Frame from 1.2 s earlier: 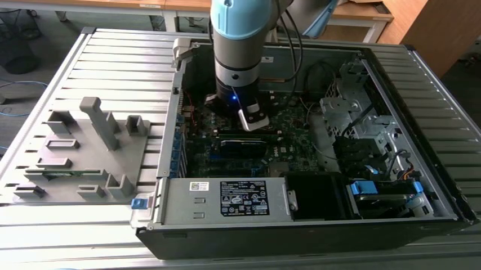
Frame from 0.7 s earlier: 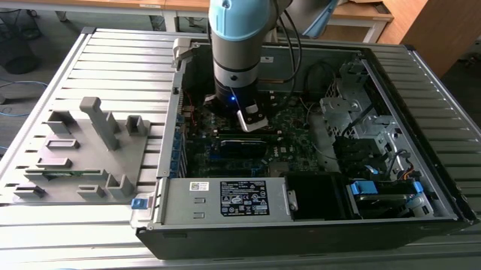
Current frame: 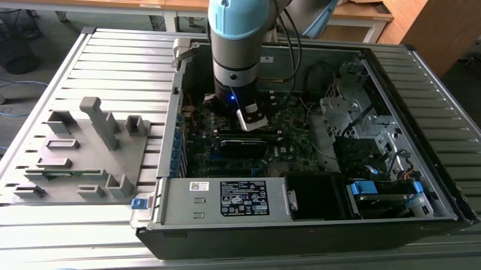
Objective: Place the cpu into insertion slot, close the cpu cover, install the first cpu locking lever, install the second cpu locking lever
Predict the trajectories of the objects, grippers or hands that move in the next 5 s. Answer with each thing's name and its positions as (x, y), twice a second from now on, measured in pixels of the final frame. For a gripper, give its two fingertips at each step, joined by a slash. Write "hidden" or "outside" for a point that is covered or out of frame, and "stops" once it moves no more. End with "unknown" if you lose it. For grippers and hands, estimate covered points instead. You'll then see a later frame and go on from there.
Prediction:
metal CPU socket cover: hidden hidden (237, 115) (239, 115) (241, 115) (243, 115) (246, 116) (249, 117) stops
gripper: (237, 126)/(237, 126) (237, 123)/(237, 123) (237, 120)/(237, 120) (238, 120)/(238, 120) (242, 120)/(241, 120) (243, 118)/(243, 118) (244, 116)/(244, 116) (246, 115)/(246, 115) (250, 115)/(250, 115) (254, 115)/(254, 115) (255, 115)/(255, 115)

